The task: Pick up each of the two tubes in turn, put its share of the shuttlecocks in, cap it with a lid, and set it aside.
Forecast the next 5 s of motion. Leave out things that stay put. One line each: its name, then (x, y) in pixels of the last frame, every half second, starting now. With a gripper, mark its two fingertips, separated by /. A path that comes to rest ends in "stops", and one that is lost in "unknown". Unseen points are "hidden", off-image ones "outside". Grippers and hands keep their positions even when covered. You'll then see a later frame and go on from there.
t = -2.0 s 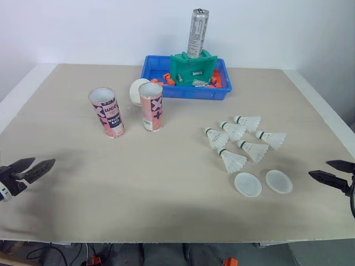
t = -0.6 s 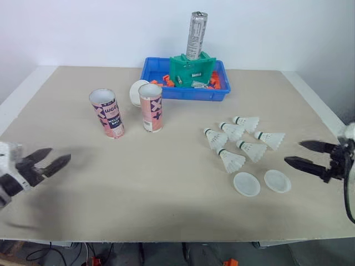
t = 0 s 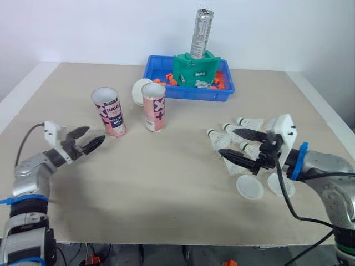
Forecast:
pink and navy shuttlecock tube: (110, 112) (113, 111) (117, 110) (118, 110) (114, 107) (127, 132) (139, 158) (140, 164) stops
pink and navy shuttlecock tube: (154, 108) (157, 107) (161, 107) stops
white shuttlecock: (234, 162) (236, 163) hidden hidden (240, 165) (240, 164) (239, 164) (238, 163) (238, 163) (237, 162) (237, 156)
white shuttlecock: (255, 152) hidden (262, 156) stops
round translucent white lid: (250, 187) (252, 189) (255, 192) (255, 192) (256, 192) (255, 191) stops
left gripper: (89, 127)/(105, 135) (108, 114)/(123, 125) (115, 112)/(131, 123) (118, 112)/(133, 121) (118, 111)/(130, 122) (127, 134)/(131, 151) (137, 158)/(133, 179) (137, 163)/(131, 185) stops
right gripper: (232, 131)/(218, 151) (211, 132)/(197, 155) (200, 136)/(186, 161) (199, 135)/(185, 160) (205, 145)/(191, 169) (220, 159)/(202, 178) (234, 173)/(214, 187) (241, 170)/(219, 180) (242, 165)/(220, 173) (239, 165)/(230, 166) (233, 160)/(230, 161)

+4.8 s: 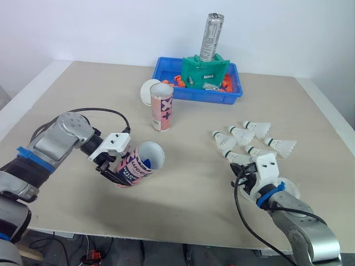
white shuttlecock: (237, 160) (236, 150) (190, 144) (161, 149) (150, 156) (143, 162) (143, 162) (143, 162) (143, 163) hidden hidden
white shuttlecock: (224, 141) (224, 141) (226, 141) hidden hidden (225, 140) (224, 140) (217, 135) (202, 135) (178, 147) (155, 158)
right gripper: (234, 163)/(230, 164) (233, 155)/(230, 156) (193, 154)/(191, 155) (165, 144)/(167, 160) (197, 138)/(189, 153) (233, 135)/(214, 145) (226, 140)/(207, 147) (215, 137)/(204, 140) (208, 130)/(204, 135) (211, 127)/(207, 139) (215, 123)/(209, 143)

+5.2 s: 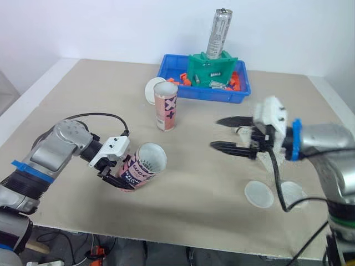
white shuttlecock: (268, 157) (266, 156) (267, 156) (259, 146) (248, 134) (204, 134) (166, 145) (153, 157) (153, 157) (151, 158) hidden
right gripper: (216, 122)/(210, 144) (276, 156)/(261, 168) (281, 161)/(266, 170) (267, 152)/(256, 159) (251, 143)/(245, 147) (208, 145)/(207, 147) (174, 150)/(172, 154) (165, 122)/(172, 156) (158, 140)/(161, 153) (149, 161)/(151, 165) (141, 161)/(144, 165)

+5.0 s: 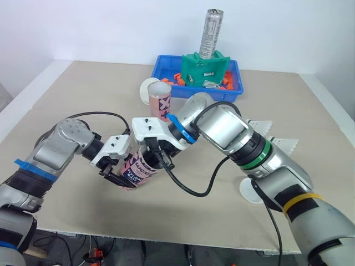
pink and navy shuttlecock tube: (143, 165) (151, 162) (170, 163) (190, 163) (192, 162) (192, 162) (191, 162) stops
white shuttlecock: hidden (156, 157) (174, 157) (192, 156) (194, 156) (193, 155) (192, 155) stops
round translucent white lid: (254, 191) (257, 193) (256, 191) (255, 190) (255, 190) (248, 183) (237, 171) (211, 153) (190, 140) (193, 142) (192, 144)
left gripper: (141, 165)/(136, 187) (148, 163)/(145, 186) (170, 164)/(170, 185) (191, 164)/(194, 185) (194, 164)/(198, 184) (193, 163)/(197, 184) (193, 163)/(197, 184) (191, 163)/(195, 183) stops
right gripper: (141, 161)/(144, 165) (181, 138)/(182, 142) (214, 148)/(215, 161) (247, 159)/(248, 181) (251, 166)/(253, 189) (244, 165)/(246, 180) (234, 157)/(234, 161) (205, 139)/(205, 142) (182, 124)/(183, 128) (184, 127)/(185, 131) (184, 129)/(186, 132)

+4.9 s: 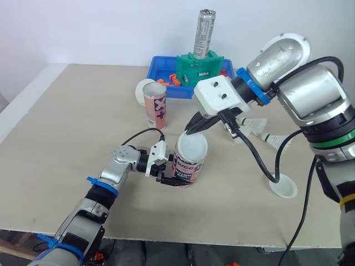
round translucent white lid: (192, 145) (190, 138) (194, 145) (198, 152) (189, 147) (188, 146) (186, 147) (185, 148) (186, 148) (187, 149) (189, 147)
left gripper: (190, 162)/(192, 183) (189, 162)/(192, 183) (191, 163)/(193, 183) (192, 163)/(194, 184) (189, 162)/(191, 182) (188, 162)/(191, 182) (187, 163)/(190, 183) (186, 163)/(189, 184) (187, 163)/(190, 183) (183, 164)/(183, 188) (162, 150)/(162, 175)
right gripper: (185, 130)/(186, 134) (181, 122)/(183, 126) (185, 130)/(187, 134) (189, 138)/(191, 141) (173, 124)/(184, 146) (192, 120)/(194, 125) (185, 142)/(187, 146) (180, 151)/(182, 154) (201, 135)/(203, 153) (222, 144)/(218, 169) (206, 151)/(199, 177)

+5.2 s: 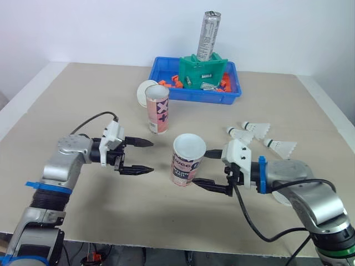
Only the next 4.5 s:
pink and navy shuttlecock tube: (187, 160) (185, 159) (183, 158) (240, 151) (311, 144) (340, 140) (342, 140) (334, 135) (342, 141) (344, 144)
round translucent white lid: (190, 146) (187, 145) (185, 143) hidden hidden hidden hidden (354, 114) hidden hidden
left gripper: (154, 145)/(154, 170) (151, 139)/(153, 165) (148, 133)/(151, 161) (172, 127)/(177, 154) (202, 120)/(210, 146) (213, 119)/(223, 144) (212, 117)/(222, 143) (161, 132)/(173, 151) (144, 127)/(160, 138) (151, 117)/(167, 127)
right gripper: (200, 154)/(192, 180) (190, 153)/(183, 176) (180, 153)/(173, 172) (237, 145)/(228, 159) (311, 136)/(299, 144) (343, 132)/(323, 139) (347, 143)/(327, 157) (313, 144)/(293, 151) (253, 131)/(236, 146) (236, 133)/(219, 149)

